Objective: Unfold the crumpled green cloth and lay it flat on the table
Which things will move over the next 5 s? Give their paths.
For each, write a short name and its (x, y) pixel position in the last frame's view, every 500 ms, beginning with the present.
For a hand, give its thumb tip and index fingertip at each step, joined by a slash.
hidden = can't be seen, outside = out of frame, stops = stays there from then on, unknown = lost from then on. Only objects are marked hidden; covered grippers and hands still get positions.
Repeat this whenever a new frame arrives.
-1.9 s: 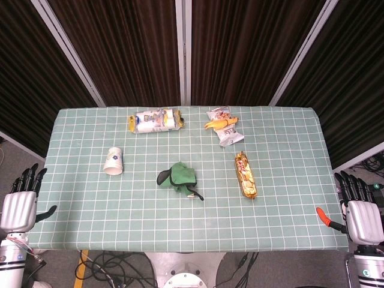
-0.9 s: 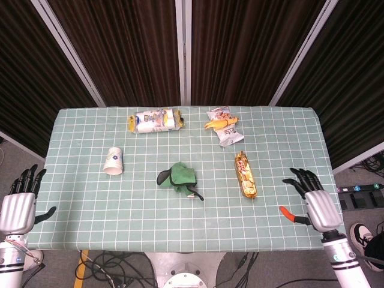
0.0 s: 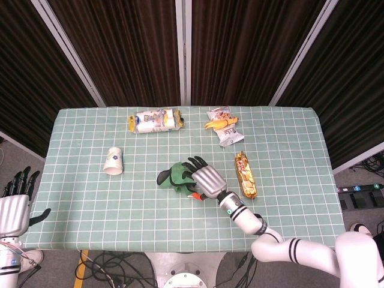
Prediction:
green cloth with black trim: (179, 179) (179, 179) (179, 179) (179, 179) (180, 179) (177, 181) (186, 173) (180, 170) (170, 170) (164, 175) (179, 176)
left robot hand: (50, 209)/(39, 172) (46, 211)/(34, 173) (44, 211)/(31, 173) (45, 210)/(32, 172) (46, 207)/(35, 170) (59, 198)/(49, 160) (90, 187)/(84, 151) (114, 182)/(110, 148) (129, 180)/(126, 148) (132, 184)/(128, 153) (141, 181)/(137, 152)
right robot hand: (191, 194)/(183, 178) (179, 188)/(171, 177) (178, 185)/(170, 173) (179, 181)/(175, 173) (183, 176)/(181, 170) (187, 161)/(188, 157) (182, 153)/(183, 149) (172, 149)/(174, 146) (160, 150)/(162, 146) (160, 154)/(163, 149) (167, 160)/(169, 155)

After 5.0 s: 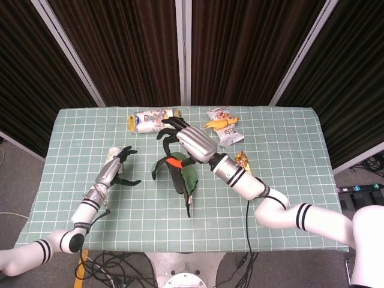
green cloth with black trim: (179, 176) (178, 173) (178, 171) (178, 171) (176, 172) (172, 173) (169, 174) (164, 170) (158, 161) (152, 146) (163, 162)
left robot hand: (141, 181)/(137, 152) (147, 181)/(145, 154) (158, 177)/(154, 154) (164, 173)/(160, 154) (163, 171)/(159, 159) (162, 171)/(156, 160) (151, 170)/(149, 161) (138, 165)/(135, 156) (129, 154)/(126, 144) (125, 147)/(123, 136) (136, 173)/(135, 162)
right robot hand: (167, 160)/(169, 155) (169, 162)/(170, 158) (169, 163)/(171, 158) (166, 164)/(167, 160) (161, 163)/(163, 158) (156, 156)/(158, 151) (167, 154)/(169, 150) (183, 155)/(186, 151) (190, 151)/(193, 147) (191, 145)/(193, 141) (203, 168)/(204, 164)

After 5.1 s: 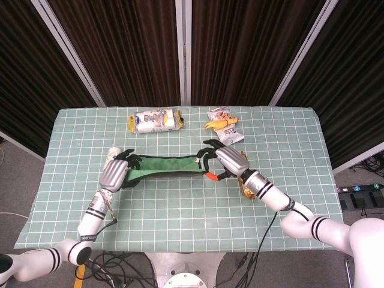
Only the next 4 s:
green cloth with black trim: (166, 167) (169, 175) (170, 182) (173, 192) stops
left robot hand: (139, 180)/(139, 169) (146, 191)/(148, 182) (150, 206)/(156, 182) (157, 209)/(157, 184) (143, 199)/(142, 174) (130, 196)/(127, 170) (128, 196)/(124, 170) (118, 191)/(114, 163) (84, 190)/(78, 162)
right robot hand: (206, 173)/(207, 170) (209, 192)/(208, 188) (208, 203)/(207, 200) (211, 215)/(201, 200) (222, 214)/(211, 178) (210, 207)/(196, 174) (206, 213)/(192, 182) (216, 201)/(204, 168) (277, 193)/(275, 157)

